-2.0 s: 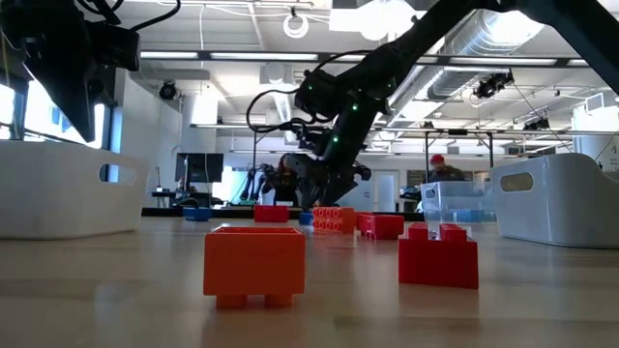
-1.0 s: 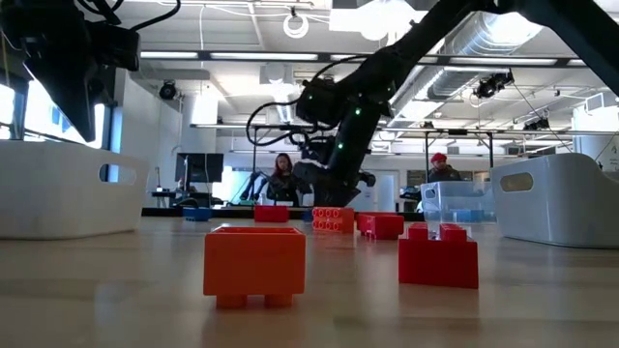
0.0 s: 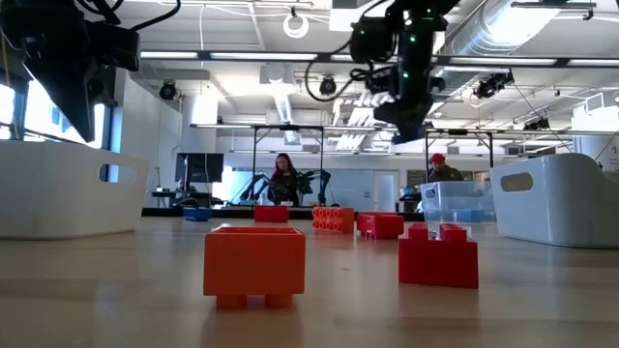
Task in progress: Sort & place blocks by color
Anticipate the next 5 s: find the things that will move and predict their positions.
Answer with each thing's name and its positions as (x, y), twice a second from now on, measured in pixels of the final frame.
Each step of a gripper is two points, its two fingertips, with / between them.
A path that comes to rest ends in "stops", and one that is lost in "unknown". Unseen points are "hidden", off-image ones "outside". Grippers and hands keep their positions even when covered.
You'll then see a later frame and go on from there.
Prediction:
blue block: (408, 135) (439, 153) (464, 169) (465, 185) (466, 201) (467, 214) stops
robot's left gripper: (97, 144)/(93, 137) (97, 144)/(93, 137) (87, 144)/(81, 134) (70, 131)/(55, 113) (25, 107)/outside outside outside outside outside outside outside
robot's right gripper: (406, 141)/(412, 136) (449, 155)/(456, 151) (461, 178)/(468, 175) (460, 194)/(468, 189) (460, 192)/(470, 185) (443, 162)/(455, 157) (434, 140)/(448, 137) (432, 140)/(447, 137) stops

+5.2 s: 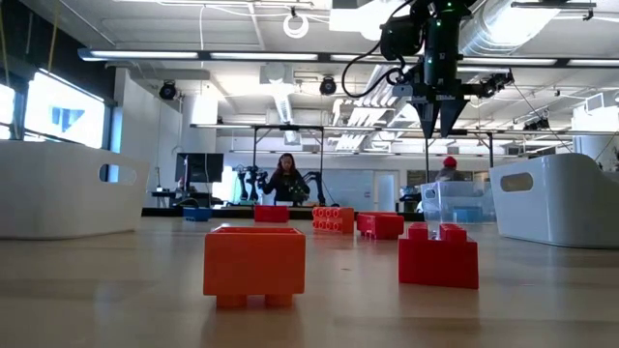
red block: hidden hidden hidden (60, 96) (148, 98) (230, 71) (269, 22) (291, 15) (301, 34) (312, 54) (355, 90)
robot's left gripper: outside outside outside (13, 149)/outside (183, 141)/(173, 133) (257, 91)/(253, 75) (291, 27)/(286, 5) (297, 5)/outside (298, 24)/(294, 4) (300, 49)/(298, 26) (300, 65)/(300, 41)
robot's right gripper: (429, 139)/(443, 137) (426, 137)/(439, 136) (416, 131)/(426, 132) (387, 106)/(389, 114) (379, 81)/(366, 88) (351, 33)/(331, 37) outside outside (300, 0)/outside (305, 30)/(301, 29) (351, 85)/(347, 85)

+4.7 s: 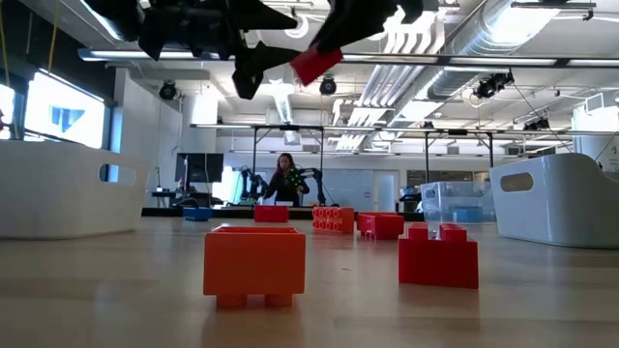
red block: (316, 62) (381, 109) (450, 120) (489, 106) (552, 140) (597, 171) hidden hidden hidden hidden hidden
robot's left gripper: (302, 57)/(301, 33) (297, 81)/(299, 62) (286, 105)/(293, 90) (279, 113)/(288, 102) (277, 116)/(286, 106) (273, 123)/(281, 114) (272, 123)/(280, 115) (269, 127)/(277, 119) (263, 130)/(272, 125) (254, 136)/(263, 133) (254, 136)/(263, 132)
robot's right gripper: (319, 54)/(315, 53) (379, 102)/(375, 102) (444, 116)/(441, 116) (482, 104)/(480, 102) (551, 145)/(547, 142) (578, 172)/(579, 172) (586, 185)/(588, 184) (526, 132)/(530, 135) (443, 98)/(448, 101) (405, 101)/(411, 102) (385, 115)/(391, 115)

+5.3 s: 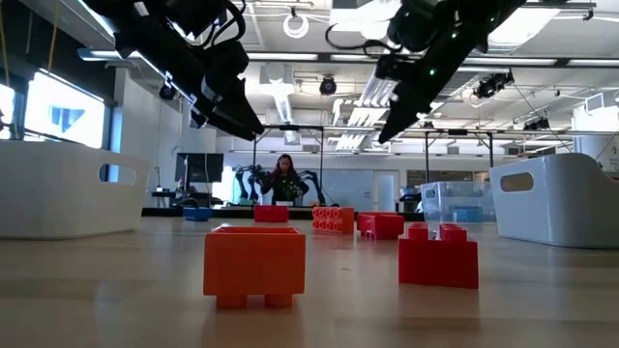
red block: (376, 221) (376, 221) (376, 218) (373, 218) (364, 211) (344, 172) (310, 126) (291, 98) (289, 91) (280, 111) (221, 104)
robot's left gripper: (254, 136)/(263, 132) (254, 136)/(263, 132) (254, 136)/(264, 132) (254, 136)/(264, 132) (256, 136)/(264, 132) (267, 126)/(269, 125) (275, 114)/(279, 110) (287, 94)/(292, 87) (289, 89)/(292, 86) (277, 108)/(279, 106) (224, 104)/(224, 100)
robot's right gripper: (379, 143)/(382, 142) (378, 190)/(380, 186) (380, 218)/(381, 213) (381, 224)/(382, 220) (375, 221)/(376, 221) (353, 177)/(353, 178) (311, 132)/(310, 133) (296, 107)/(296, 110) (294, 103)/(294, 106) (297, 112)/(299, 117) (302, 120)/(304, 126)

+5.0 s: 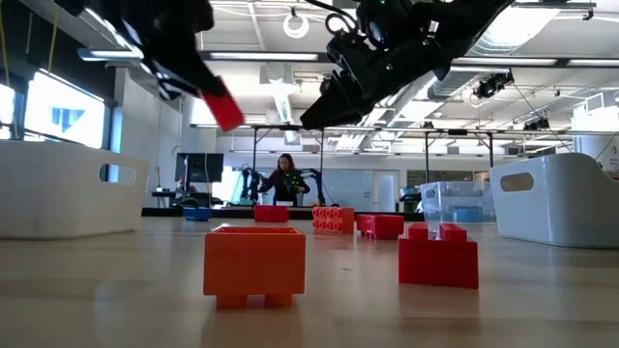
red block: (221, 104) (119, 122) (70, 133) hidden hidden hidden hidden hidden hidden hidden hidden
robot's left gripper: (224, 104)/(224, 100) (132, 127)/(131, 123) (83, 142)/(81, 137) (83, 155)/(81, 148) (81, 133)/(78, 119) (82, 84)/(65, 59) (18, 80)/outside (41, 120)/(32, 91) (46, 132)/(56, 79) outside outside
robot's right gripper: (302, 120)/(304, 126) (302, 121)/(304, 127) (302, 121)/(304, 127) (302, 121)/(304, 127) (303, 122)/(305, 128) (305, 124)/(306, 130) (303, 120)/(304, 127) (307, 122)/(307, 130) (319, 133)/(317, 141) (329, 141)/(326, 149) (332, 142)/(329, 151)

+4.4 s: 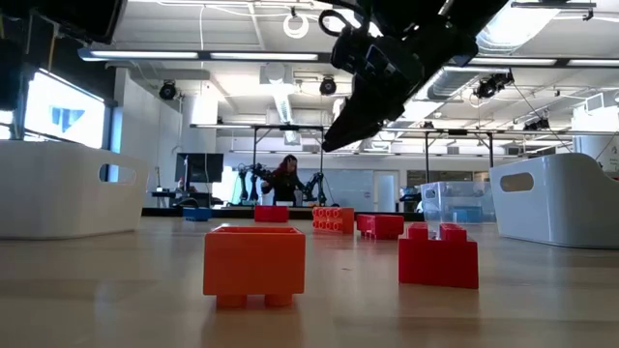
blue block: hidden hidden hidden hidden hidden hidden hidden (153, 148) (267, 144) (308, 118) (309, 124)
robot's left gripper: outside/(1, 72) outside outside outside outside outside outside (204, 193)/(209, 187) (290, 168)/(295, 164) (323, 137)/(328, 133) (321, 143)/(327, 140)
robot's right gripper: (327, 140)/(325, 149) (331, 141)/(328, 150) (334, 144)/(331, 153) (334, 144)/(331, 153) (334, 144)/(331, 153) (334, 144)/(332, 153) (329, 136)/(326, 146) (332, 107)/(319, 122) (332, 100)/(318, 115) (329, 100)/(315, 114) (321, 117)/(317, 121)

